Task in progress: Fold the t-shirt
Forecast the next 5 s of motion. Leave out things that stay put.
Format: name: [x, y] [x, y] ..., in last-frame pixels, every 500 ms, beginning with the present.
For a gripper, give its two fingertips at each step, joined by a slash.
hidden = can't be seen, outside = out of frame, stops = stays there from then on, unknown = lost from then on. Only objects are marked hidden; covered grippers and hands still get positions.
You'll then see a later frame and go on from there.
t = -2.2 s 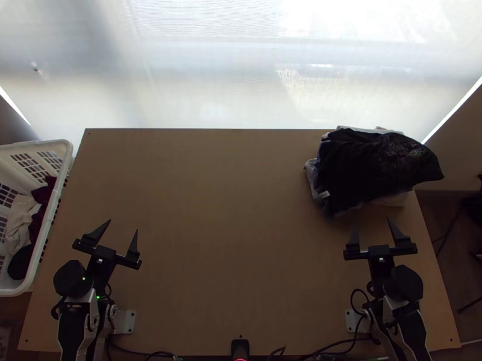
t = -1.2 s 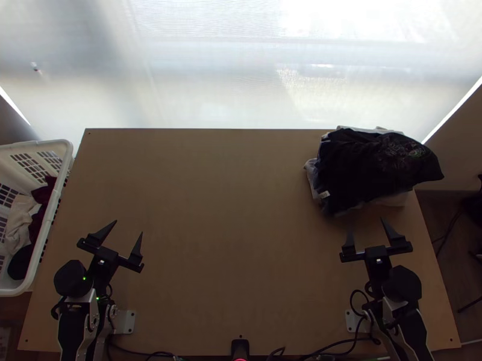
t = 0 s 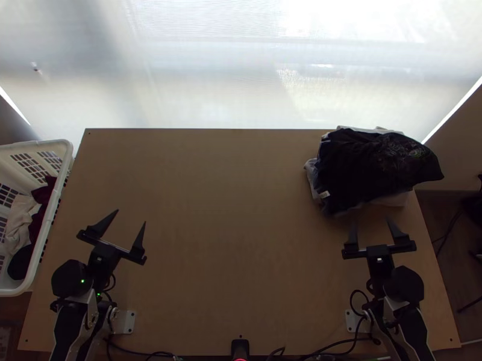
maroon t-shirt: [39, 211] [39, 211] [39, 211] [39, 211] [39, 211] [39, 211] [39, 211] [36, 209] [20, 181] [92, 195] [187, 220]
robot's left gripper: [120, 209]/[148, 223] [44, 184]/[84, 184] outside outside outside/[6, 196] [23, 213]/[41, 208] [41, 214]/[53, 213] [45, 207]/[46, 207] outside [103, 144]/[103, 144] [239, 213]/[240, 215]
robot's right gripper: [351, 219]/[385, 213] [380, 193]/[422, 190] [398, 161]/[447, 155] [382, 136]/[431, 124] [365, 130]/[411, 114] [353, 132]/[396, 112] [346, 131]/[387, 111] [341, 134]/[381, 112] [336, 142]/[373, 119] [338, 167]/[373, 144] [370, 183]/[408, 167]

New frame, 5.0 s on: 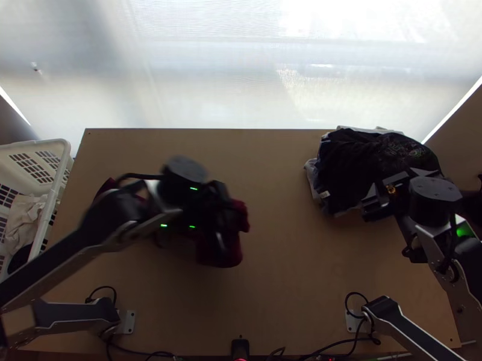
maroon t-shirt: [187, 220] [237, 238] [237, 238] [237, 238] [237, 238] [237, 238] [237, 238] [237, 238] [236, 237] [232, 233] [226, 223]
robot's left gripper: [239, 213]/[240, 215] [302, 223]/[310, 254] [250, 192]/[262, 223] [170, 191]/[185, 214] [143, 198]/[161, 218] [138, 208]/[153, 229] [150, 214]/[157, 238] [148, 211]/[153, 231] [147, 223]/[147, 223] [104, 192]/[104, 192] [65, 182]/[65, 182]
robot's right gripper: [370, 183]/[408, 167] [391, 198]/[431, 186] [368, 209]/[404, 194] [303, 239]/[321, 214] [280, 254]/[293, 234] [283, 249]/[284, 248] [284, 246]/[285, 246] [286, 247]/[286, 246] [285, 239]/[285, 239] [303, 215]/[303, 215] [361, 171]/[362, 170]

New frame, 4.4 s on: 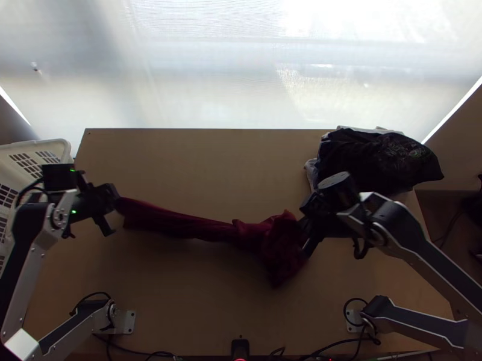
maroon t-shirt: [233, 235] [227, 225] [222, 214] [222, 222] [221, 220] [221, 220] [221, 221] [221, 221] [219, 222] stops
robot's left gripper: [116, 199]/[116, 199] [68, 180]/[68, 180] [91, 197]/[91, 197] [126, 198]/[127, 199] [124, 184]/[139, 203] [167, 231]/[174, 257] [177, 238]/[185, 263] [187, 244]/[194, 261] [177, 247]/[177, 247] [145, 232]/[145, 232] [92, 200]/[92, 200]
robot's right gripper: [295, 226]/[295, 226] [357, 168]/[357, 168] [356, 188]/[356, 187] [320, 181]/[321, 181] [295, 179]/[295, 179] [291, 186]/[291, 185] [288, 192]/[289, 192] [288, 194]/[289, 193] [292, 194]/[292, 194] [299, 218]/[299, 217] [355, 199]/[356, 199]

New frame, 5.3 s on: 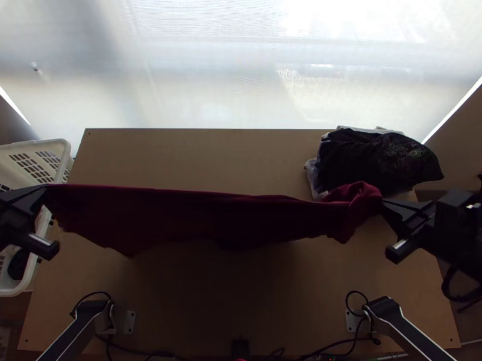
maroon t-shirt: [203, 217] [207, 237] [221, 244] [222, 246] [220, 245] [217, 245] [214, 244] [212, 244] stops
robot's left gripper: [53, 185]/[53, 185] [91, 196]/[91, 196] [134, 209]/[134, 209] [140, 222]/[140, 222] [135, 221]/[135, 221] [119, 213]/[119, 213] [106, 210]/[106, 210] [100, 210]/[100, 210] [101, 211]/[101, 211] [98, 211]/[98, 211] [97, 210]/[97, 210]
robot's right gripper: [372, 200]/[373, 199] [318, 216]/[319, 215] [307, 233]/[308, 232] [316, 240]/[335, 223] [283, 239]/[300, 216] [277, 250]/[291, 227] [284, 243]/[297, 220] [291, 234]/[305, 211] [277, 229]/[292, 207] [280, 230]/[290, 215] [289, 215]/[289, 214]

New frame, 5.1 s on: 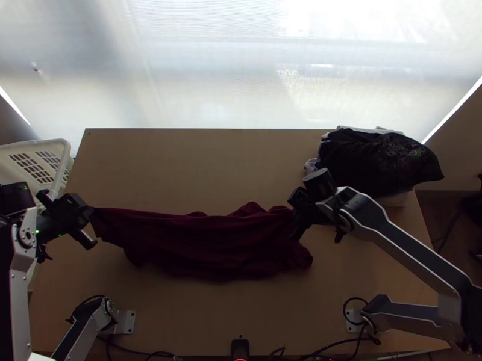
maroon t-shirt: [209, 243] [196, 230] [205, 229] [205, 232] [199, 239] [222, 241] [229, 238] [230, 225] [225, 207] [223, 197] [224, 198]
robot's left gripper: [95, 211]/[95, 211] [69, 198]/[69, 198] [34, 189]/[34, 189] [41, 219]/[41, 219] [1, 197]/[1, 197] [16, 183]/[16, 183] [30, 170]/[30, 170] [88, 151]/[88, 151] [113, 119]/[113, 119] [138, 105]/[138, 105] [150, 131]/[150, 131]
robot's right gripper: [291, 213]/[291, 213] [321, 196]/[321, 196] [373, 184]/[374, 183] [386, 228]/[386, 228] [412, 205]/[412, 204] [435, 188]/[435, 188] [429, 178]/[429, 178] [333, 157]/[334, 157] [299, 131]/[299, 131] [304, 118]/[304, 117] [298, 128]/[298, 128]

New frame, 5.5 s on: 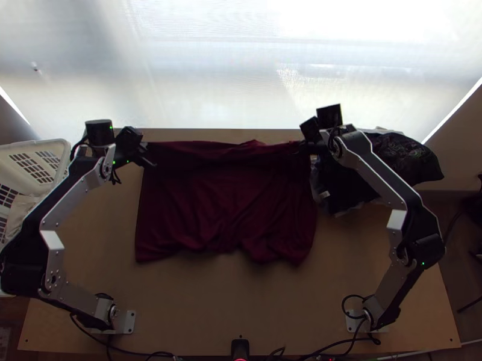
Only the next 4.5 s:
maroon t-shirt: [225, 200] [226, 207] stops
robot's left gripper: [149, 144]/[149, 144] [143, 171]/[143, 171] [144, 184]/[144, 184] [133, 177]/[147, 192] [127, 184]/[146, 205] [151, 237]/[158, 265] [155, 238]/[160, 265] [158, 241]/[161, 264] [160, 251]/[160, 252] [143, 243]/[143, 243]
robot's right gripper: [299, 143]/[299, 143] [308, 168]/[308, 168] [309, 186]/[309, 186] [298, 198]/[316, 187] [299, 210]/[321, 194] [297, 262]/[311, 237] [293, 274]/[302, 247] [288, 261]/[298, 238] [291, 250]/[293, 246] [293, 257]/[293, 256]

